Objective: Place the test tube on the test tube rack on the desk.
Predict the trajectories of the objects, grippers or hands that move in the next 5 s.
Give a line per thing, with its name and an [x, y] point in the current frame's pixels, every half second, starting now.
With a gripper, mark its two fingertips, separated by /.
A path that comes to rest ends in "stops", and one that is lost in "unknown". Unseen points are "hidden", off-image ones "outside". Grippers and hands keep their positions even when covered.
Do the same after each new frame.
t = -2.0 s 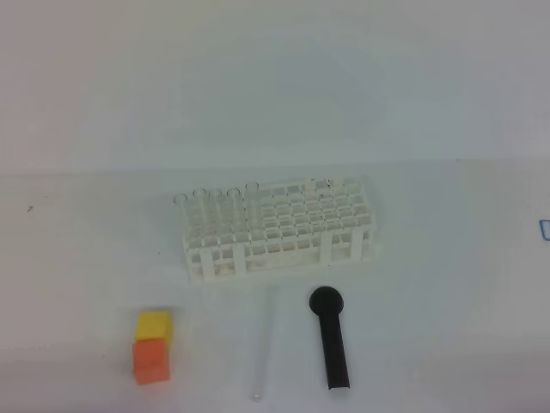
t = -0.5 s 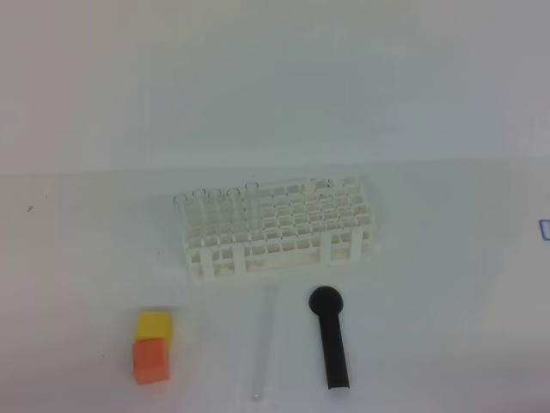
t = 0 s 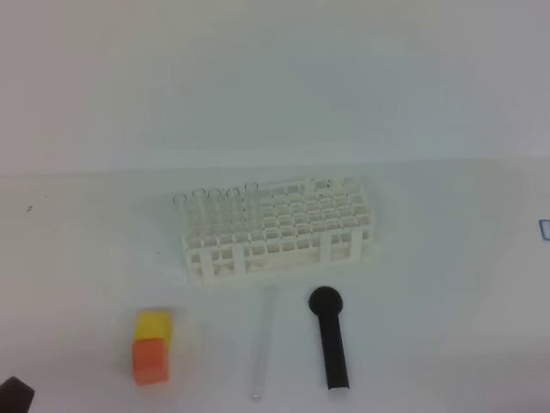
clear glass test tube: [265, 343] [265, 343] [265, 343] [265, 343] [265, 343] [265, 343] [265, 343] [261, 342] [254, 339] [302, 169] [345, 195]
left gripper: [17, 379]/[31, 391] [19, 325]/[24, 346] [94, 246]/[100, 316] [157, 268]/[181, 330] [194, 332]/[233, 351] [217, 351]/[261, 355] [222, 359]/[266, 366] [223, 383]/[265, 391] [235, 380]/[253, 385] [284, 206]/[302, 213] [323, 242]/[345, 250]

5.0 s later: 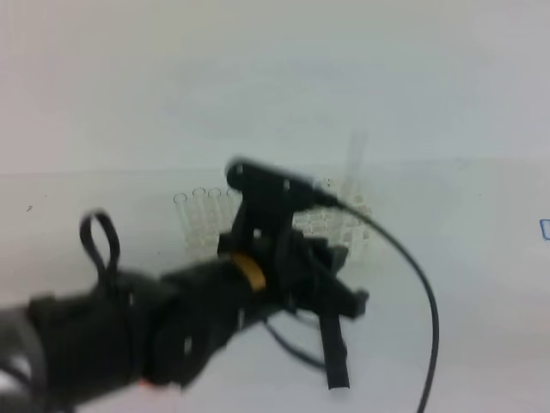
clear glass test tube: [345, 195] [359, 233] [370, 285] [388, 318] [397, 322] [397, 322] [398, 323] [439, 281] [492, 235] [516, 216] [516, 216]
left gripper: [323, 242]/[345, 250] [342, 271]/[364, 284] [353, 318]/[376, 336] [375, 349]/[396, 372] [388, 355]/[409, 378] [391, 360]/[413, 384] [395, 368]/[418, 394] [393, 399]/[402, 408] [363, 359]/[381, 367] [279, 265]/[298, 277] [171, 167]/[176, 181]
right gripper: outside outside [511, 411]/[513, 371] [476, 364]/[483, 315] [424, 340]/[428, 272] [390, 331]/[390, 274] [365, 308]/[367, 282] [405, 256]/[413, 233] [459, 203]/[474, 180] [484, 181]/[502, 157] [484, 181]/[502, 157]

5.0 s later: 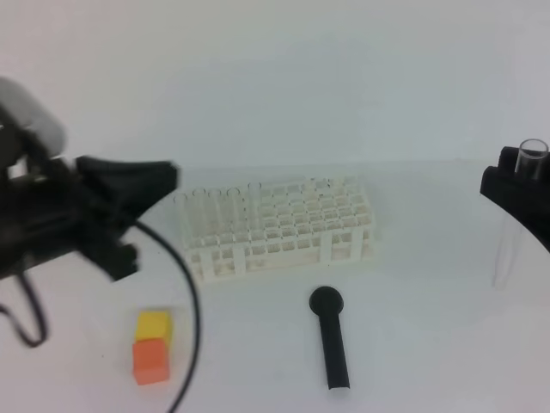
clear glass test tube: [516, 216] [517, 215] [504, 250] [493, 256] [481, 263] [488, 255] [410, 212] [316, 183] [266, 188] [264, 198] [265, 200]
right gripper: [484, 181]/[502, 157] [484, 182]/[502, 157] [471, 217]/[488, 194] [458, 227]/[473, 204] [444, 237]/[457, 214] [458, 219]/[477, 204] [387, 173]/[409, 161] [293, 146]/[313, 138] [243, 153]/[261, 145] [242, 165]/[260, 157] [243, 168]/[261, 159]

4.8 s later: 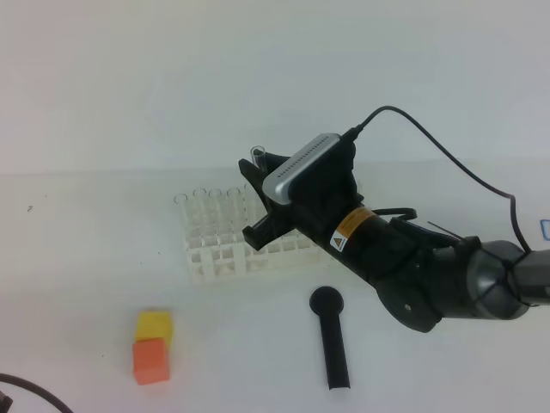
clear glass test tube: [264, 198] [266, 204] [271, 223] stops
right gripper: [242, 165]/[260, 157] [245, 172]/[263, 163] [247, 170]/[268, 157] [251, 162]/[269, 150] [327, 130]/[335, 123] outside outside outside outside outside outside

